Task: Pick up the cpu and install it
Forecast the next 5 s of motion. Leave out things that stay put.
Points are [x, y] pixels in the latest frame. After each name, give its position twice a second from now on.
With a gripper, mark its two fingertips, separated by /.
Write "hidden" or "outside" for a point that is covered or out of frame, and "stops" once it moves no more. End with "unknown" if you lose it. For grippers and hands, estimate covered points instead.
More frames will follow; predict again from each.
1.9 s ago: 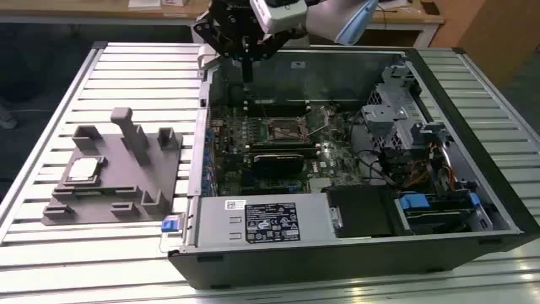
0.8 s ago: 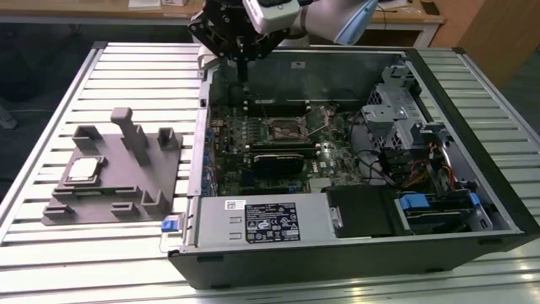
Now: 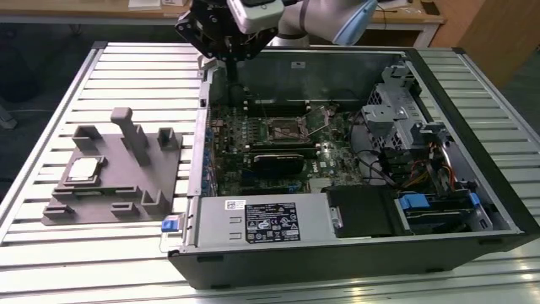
gripper: [234, 89]/[234, 89] [226, 89]/[225, 89] [211, 89]/[211, 89] [196, 90]/[196, 90] [181, 90]/[181, 90] [166, 90]/[166, 90] [151, 91]/[150, 91] [135, 91]/[135, 91] [120, 92]/[120, 92] [104, 92]/[104, 92] [89, 92]/[88, 92]

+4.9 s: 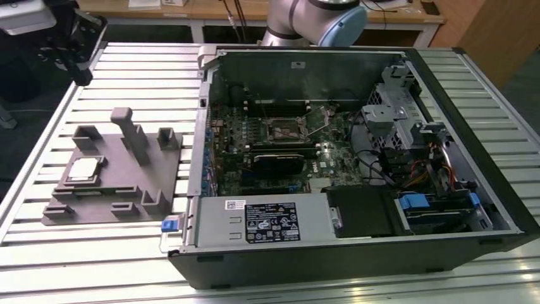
gripper: [92, 92]/[92, 92] [76, 93]/[76, 93] [60, 93]/[60, 93] [45, 94]/[44, 94] [30, 95]/[30, 95] [19, 95]/[19, 95] [17, 98]/[17, 98] [19, 103]/[19, 103] [23, 107]/[23, 107] [28, 111]/[27, 111] [35, 115]/[30, 115]

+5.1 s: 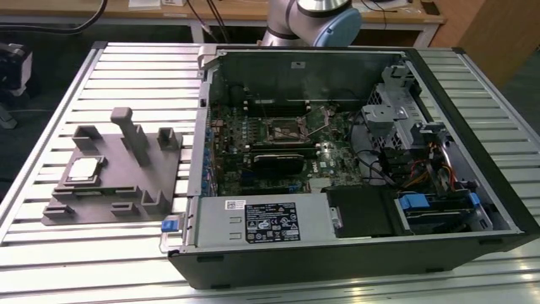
gripper: [37, 115]/[30, 115] [49, 119]/[29, 118] [58, 120]/[23, 122] [65, 122]/[19, 124] [69, 125]/[20, 128] [72, 128]/[24, 131] [74, 132]/[27, 135] [77, 136]/[31, 138] [80, 139]/[35, 141] [83, 142]/[38, 145] [85, 145]/[41, 148]

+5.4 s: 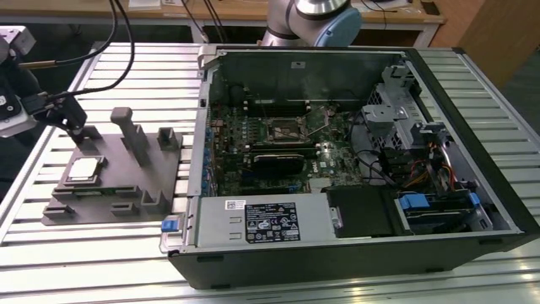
gripper: [87, 148]/[44, 150] [91, 151]/[48, 153] [93, 154]/[51, 156] [95, 157]/[54, 159] [97, 160]/[56, 162] [100, 163]/[60, 165] [103, 166]/[63, 168] [104, 168]/[65, 171] stops

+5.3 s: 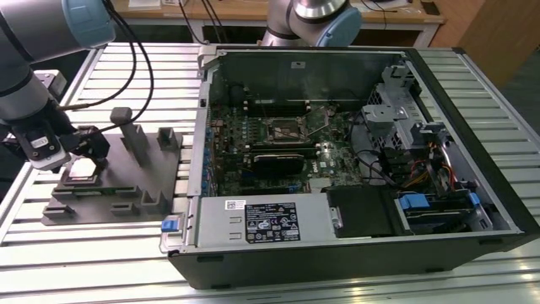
silver square CPU: [84, 168] [83, 168] [82, 168] [81, 168] [80, 168] [80, 168] [80, 168] [79, 168] [79, 168] [76, 166] [73, 162]

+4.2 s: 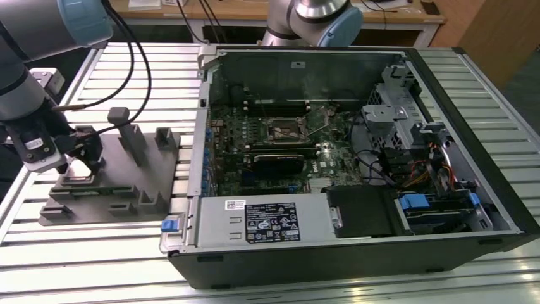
silver square CPU: [78, 168] [75, 164] [72, 160] [68, 157] [65, 153] [58, 146] [51, 138] [42, 129] [33, 119] [24, 109] [15, 97]
gripper: [101, 173]/[74, 174] [100, 173]/[77, 174] [98, 171]/[75, 172] [93, 165]/[69, 165] [88, 158]/[63, 159] [82, 151]/[56, 151] [76, 143]/[49, 143] [69, 134]/[41, 135] [62, 125]/[33, 126] [54, 116]/[24, 116] [46, 105]/[14, 105]

